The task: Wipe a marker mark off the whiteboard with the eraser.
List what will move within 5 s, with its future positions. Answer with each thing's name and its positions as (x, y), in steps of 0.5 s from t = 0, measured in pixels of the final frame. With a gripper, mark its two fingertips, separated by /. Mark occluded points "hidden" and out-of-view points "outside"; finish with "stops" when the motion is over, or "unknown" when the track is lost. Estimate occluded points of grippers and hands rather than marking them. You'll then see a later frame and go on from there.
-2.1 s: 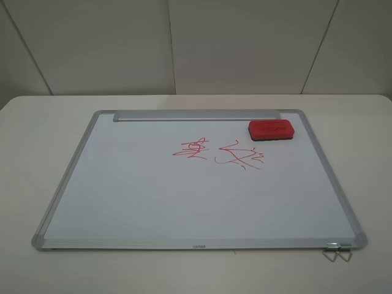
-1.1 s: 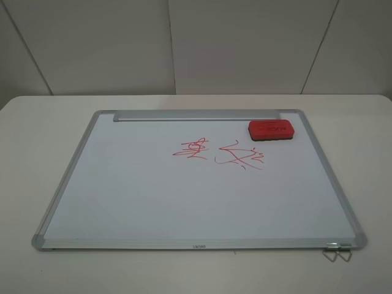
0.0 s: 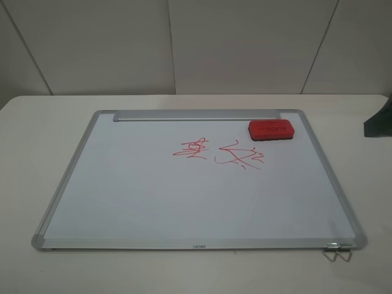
red whiteboard eraser: (271, 130) (271, 130) (271, 130) (271, 130) (271, 130) (272, 130) (265, 127) (248, 119) (217, 126) (187, 143) (187, 154)
black robot gripper: (365, 135)/(364, 125) (316, 133)/(311, 126) (288, 131)/(286, 126) (275, 140)/(274, 121) (279, 143)/(277, 121) (278, 141)/(276, 122) (270, 137)/(270, 120) (250, 129)/(254, 112) (215, 135)/(227, 120) (179, 151)/(199, 138) (178, 163)/(199, 149)

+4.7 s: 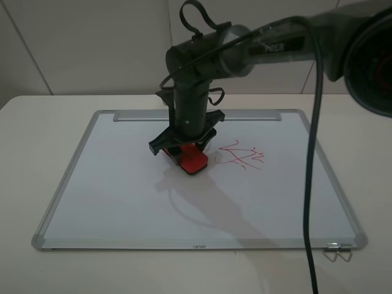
red whiteboard eraser: (185, 154) (189, 154) (197, 145) (203, 139) (187, 146) (178, 153) (187, 150) (201, 144) (181, 157) (189, 167) (262, 164)
black robot gripper: (176, 163)/(198, 149) (180, 162)/(200, 148) (188, 152)/(208, 139) (194, 146)/(214, 133) (178, 154)/(198, 140) (169, 163)/(189, 147) (179, 160)/(197, 144) (193, 153)/(211, 138) (173, 167)/(192, 151) (180, 178)/(202, 161) (250, 171)/(276, 158)

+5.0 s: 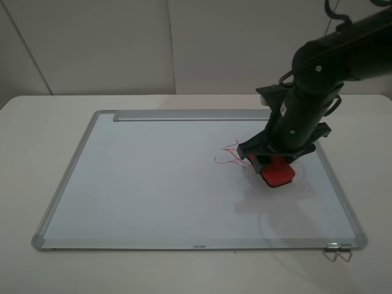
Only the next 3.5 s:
red whiteboard eraser: (271, 166) (323, 184) (323, 182) (313, 188) stops
black robot gripper: (258, 172)/(285, 160) (309, 191)/(337, 182) (308, 189)/(337, 180) (303, 175)/(349, 170) outside outside outside outside

